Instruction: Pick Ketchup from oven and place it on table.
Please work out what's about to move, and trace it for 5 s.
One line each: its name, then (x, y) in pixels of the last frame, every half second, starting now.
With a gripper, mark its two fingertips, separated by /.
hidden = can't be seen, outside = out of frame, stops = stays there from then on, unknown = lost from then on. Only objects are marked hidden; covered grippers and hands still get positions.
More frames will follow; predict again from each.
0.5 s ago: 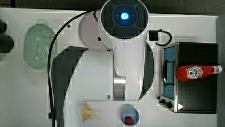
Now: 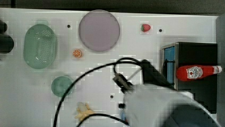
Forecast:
red ketchup bottle: (198, 72) (198, 72) (198, 72) (198, 72) (197, 73) (198, 73) (198, 72) (199, 67) (180, 47) hidden hidden
gripper: (141, 104)/(123, 83) (170, 94)/(155, 70) (188, 86)/(181, 65) (210, 86)/(207, 65) (204, 84)/(205, 65) (194, 83)/(194, 67) (196, 79)/(196, 67) (200, 75)/(198, 61) (187, 68)/(181, 52) (139, 55)/(127, 41) (118, 67)/(107, 59)

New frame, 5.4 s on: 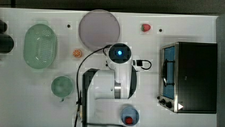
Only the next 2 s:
gripper: (124, 77)/(115, 69) (124, 82)/(114, 74) (126, 78)/(115, 69) (131, 57)/(115, 42) (140, 58)/(119, 37)

